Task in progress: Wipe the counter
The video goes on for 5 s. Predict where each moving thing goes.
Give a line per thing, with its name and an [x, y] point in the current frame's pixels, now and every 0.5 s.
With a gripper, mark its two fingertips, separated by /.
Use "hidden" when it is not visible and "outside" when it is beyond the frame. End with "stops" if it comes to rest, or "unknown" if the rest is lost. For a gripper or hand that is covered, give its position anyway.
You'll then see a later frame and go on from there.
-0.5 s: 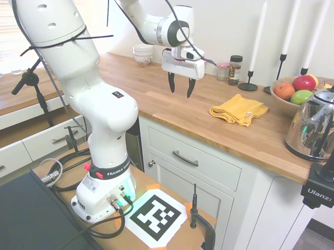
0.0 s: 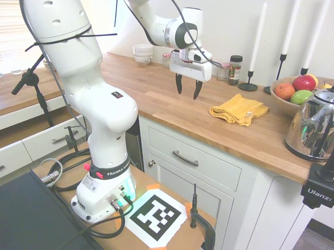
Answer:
yellow folded cloth: [239, 110] [240, 110] [240, 111] [241, 111] [241, 111] [241, 111] [240, 110] [239, 110] [227, 105] [205, 99] [188, 94]
gripper: [195, 97]/[181, 92] [225, 100]/[211, 94] [244, 105]/[230, 98] [246, 108]/[231, 101] [245, 112]/[232, 104] [245, 111]/[233, 105] [240, 109]/[235, 106] [238, 108]/[237, 107] [230, 104]/[229, 104] [206, 96]/[206, 96] [184, 91]/[184, 91]

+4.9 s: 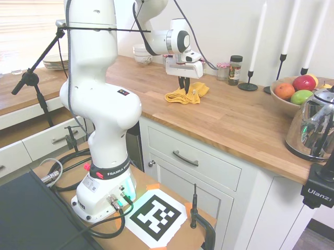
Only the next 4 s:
yellow folded cloth: [187, 94] [190, 95] [194, 96] [197, 97] [223, 104] [236, 108] [236, 109] [234, 110] [233, 110]
gripper: [189, 92]/[188, 92] [170, 89]/[169, 89] [174, 90]/[174, 90] [197, 95]/[197, 95] [226, 103]/[225, 103] [236, 107]/[235, 106] [235, 107]/[234, 106] [236, 108]/[229, 104] [241, 108]/[227, 100]

